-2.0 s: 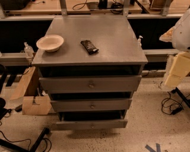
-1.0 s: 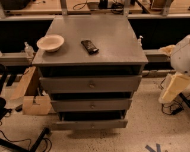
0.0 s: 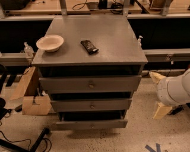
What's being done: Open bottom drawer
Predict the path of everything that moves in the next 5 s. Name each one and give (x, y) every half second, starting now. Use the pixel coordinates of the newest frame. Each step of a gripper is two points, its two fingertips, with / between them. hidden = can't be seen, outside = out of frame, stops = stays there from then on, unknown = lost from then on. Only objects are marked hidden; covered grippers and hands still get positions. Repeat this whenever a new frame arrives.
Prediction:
white gripper with yellow fingers: (150, 73)/(156, 118) (149, 77)/(154, 120) (145, 88)/(147, 127) (139, 96)/(141, 132) (136, 102)/(137, 135) (130, 107)/(131, 138) (120, 112)/(122, 141) (116, 115)/(118, 141) (114, 115)/(115, 141) (112, 115)/(113, 140) (110, 115)/(111, 139)

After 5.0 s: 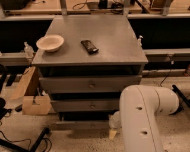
white gripper with yellow fingers: (110, 115)/(111, 139) (108, 116)/(109, 139) (108, 117)/(108, 139) (107, 119)/(108, 139) (107, 120)/(108, 137) (107, 122)/(108, 134) (107, 124)/(108, 131) stops

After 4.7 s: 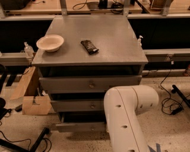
white gripper with yellow fingers: (107, 125)/(108, 129) (107, 125)/(108, 129) (107, 124)/(108, 132) (108, 122)/(108, 137) (108, 119)/(109, 142) (108, 122)/(109, 140) (108, 125)/(109, 136) (109, 127)/(109, 132) stops

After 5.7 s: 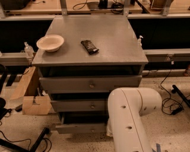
white gripper with yellow fingers: (109, 127)/(109, 131) (109, 127)/(109, 131) (109, 127)/(109, 131) (109, 125)/(109, 138) (109, 122)/(109, 144) (109, 121)/(109, 146) (110, 120)/(111, 145) (112, 117)/(112, 140) (112, 119)/(112, 137) (112, 124)/(112, 135) (111, 128)/(112, 134)

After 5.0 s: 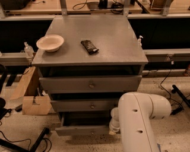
white gripper with yellow fingers: (111, 128)/(112, 134) (112, 129)/(112, 134) (112, 130)/(112, 134) (112, 130)/(112, 135) (112, 131)/(112, 135) (112, 131)/(112, 135) (112, 132)/(112, 135) (112, 132)/(112, 135) (112, 132)/(112, 135) (112, 125)/(111, 143) (112, 123)/(111, 146)

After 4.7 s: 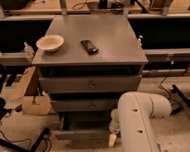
white gripper with yellow fingers: (112, 123)/(111, 146) (112, 122)/(111, 146) (112, 126)/(111, 144) (112, 130)/(112, 144) (112, 133)/(111, 147) (111, 133)/(111, 144) (114, 131)/(114, 136) (121, 128)/(122, 131) (121, 126)/(121, 129) (116, 126)/(117, 129) (111, 125)/(112, 128)

